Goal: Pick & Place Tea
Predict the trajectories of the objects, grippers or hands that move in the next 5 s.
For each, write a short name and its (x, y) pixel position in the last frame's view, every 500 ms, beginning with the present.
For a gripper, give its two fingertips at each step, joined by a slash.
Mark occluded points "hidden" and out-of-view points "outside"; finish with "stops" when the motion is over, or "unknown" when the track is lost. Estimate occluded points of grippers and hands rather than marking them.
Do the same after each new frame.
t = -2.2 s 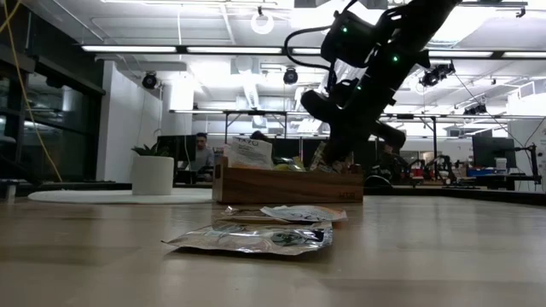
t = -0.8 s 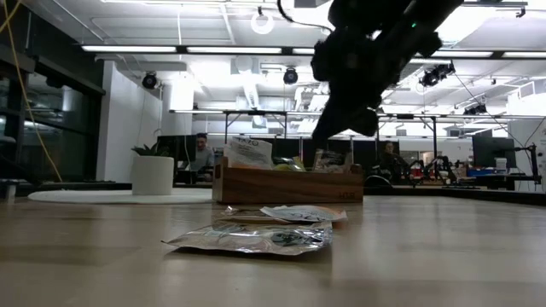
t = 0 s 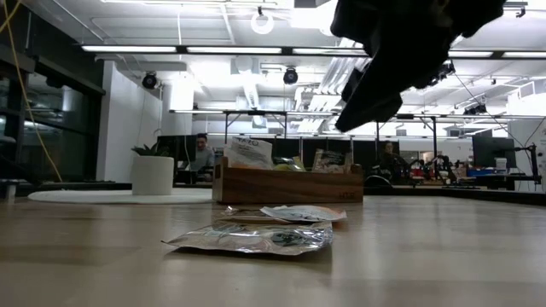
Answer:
white and orange Tazo tea packet: (304, 214) (304, 214) (304, 214) (304, 214) (303, 214) (299, 213) (287, 210) (291, 210) (296, 210) (296, 210) (291, 210)
brown foil tea packet: (254, 216) (254, 216) (254, 216) (254, 216) (254, 216) (253, 215) (246, 216) (247, 216) (248, 216) (247, 215) (241, 212)
shiny silver foil tea packet: (254, 238) (254, 238) (254, 238) (254, 238) (254, 238) (253, 238) (247, 238) (241, 239) (236, 240) stops
robot's right gripper: (349, 110)/(340, 126) (352, 185)/(340, 191) (343, 194)/(338, 199) (363, 189)/(349, 197) (343, 166)/(329, 172) (354, 224)/(336, 222) (350, 271)/(343, 264) (346, 269)/(345, 268) (322, 221)/(320, 225) (322, 171)/(327, 175) (321, 224)/(328, 223)

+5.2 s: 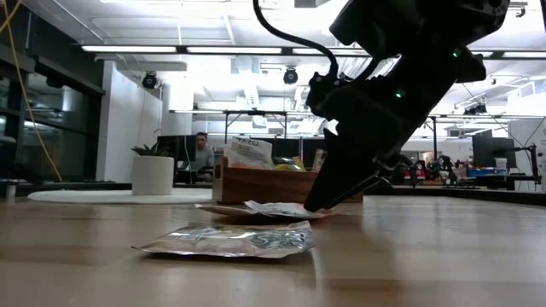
white and orange Tazo tea packet: (288, 210) (287, 204) (292, 119) (307, 14) hidden hidden hidden hidden hidden hidden (244, 65)
brown foil tea packet: (239, 211) (253, 217) stops
robot's left gripper: outside outside outside outside outside outside outside outside outside outside (234, 55)/(234, 55)
robot's right gripper: (325, 238)/(332, 235) (329, 235)/(329, 235) (302, 117)/(302, 117) (316, 9)/(316, 9) outside outside outside outside outside outside outside

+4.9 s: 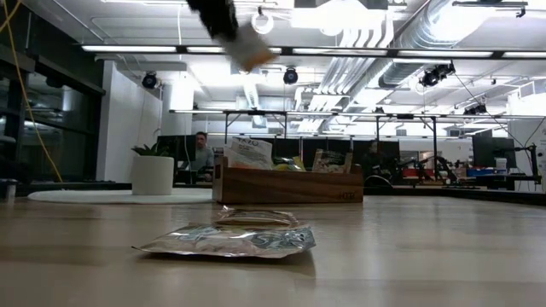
white and orange Tazo tea packet: (247, 46) (245, 116) (241, 147) (242, 151) (244, 148) (242, 147) (243, 151) (243, 154) (247, 148) (249, 144) (245, 163)
robot's left gripper: (235, 33)/(235, 33) (236, 112)/(236, 112) (238, 125)/(238, 125) (232, 143)/(232, 143) (240, 132)/(240, 132) (237, 132)/(237, 132) (237, 143)/(237, 143) (236, 142)/(236, 142) (240, 136)/(240, 136) (242, 132)/(242, 132) (234, 153)/(234, 153)

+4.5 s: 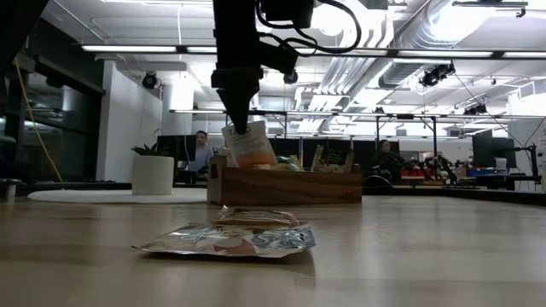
white and orange Tazo tea packet: (249, 144) (245, 163) (252, 160) (251, 159) (249, 159) (249, 159) (249, 159) (249, 159) (249, 159) (248, 159) (242, 165)
robot's left gripper: (242, 132)/(242, 132) (234, 153)/(234, 153) (244, 145)/(244, 145) (241, 148)/(240, 149) (243, 144)/(240, 147) (256, 114)/(254, 115) (285, 109)/(285, 108) (267, 126)/(267, 126) (268, 143)/(268, 143) (268, 143)/(268, 143) (262, 153)/(262, 153)

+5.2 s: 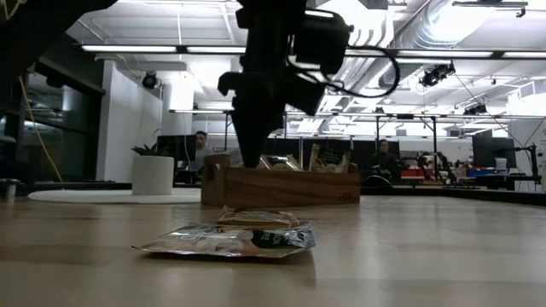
white and orange Tazo tea packet: (240, 168) (242, 171) (246, 171) (250, 172) (253, 172) (255, 168) (257, 164) stops
robot's left gripper: (251, 169)/(251, 169) (251, 171)/(251, 171) (263, 171)/(263, 171) (270, 183)/(270, 183) (267, 183)/(267, 183) (286, 153)/(284, 155) (273, 134)/(269, 135) (259, 80)/(256, 83) (196, 54)/(195, 55) (169, 61)/(167, 60) (171, 43)/(167, 42)

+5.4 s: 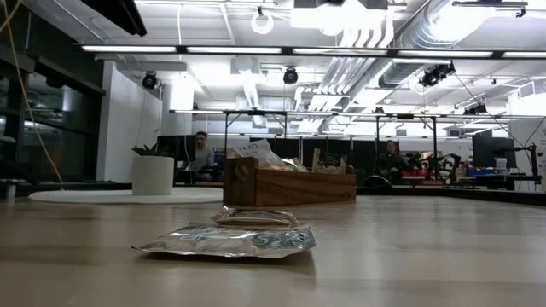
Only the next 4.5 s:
brown foil tea packet: (255, 217) (255, 217) (255, 217) (255, 218) (256, 219) (262, 212) (272, 200) (299, 145) (325, 120) (332, 124)
robot's left gripper: (146, 36)/(139, 34) (141, 31)/(132, 28) (139, 31)/(131, 28) (137, 32)/(127, 29) stops
robot's right gripper: outside (286, 148)/(288, 161) (270, 182)/(276, 189) (264, 212)/(272, 217) (276, 232)/(281, 233) (285, 235)/(285, 235) (287, 195)/(287, 195) (303, 109)/(303, 109) (349, 92)/(349, 92) (335, 106)/(335, 106)

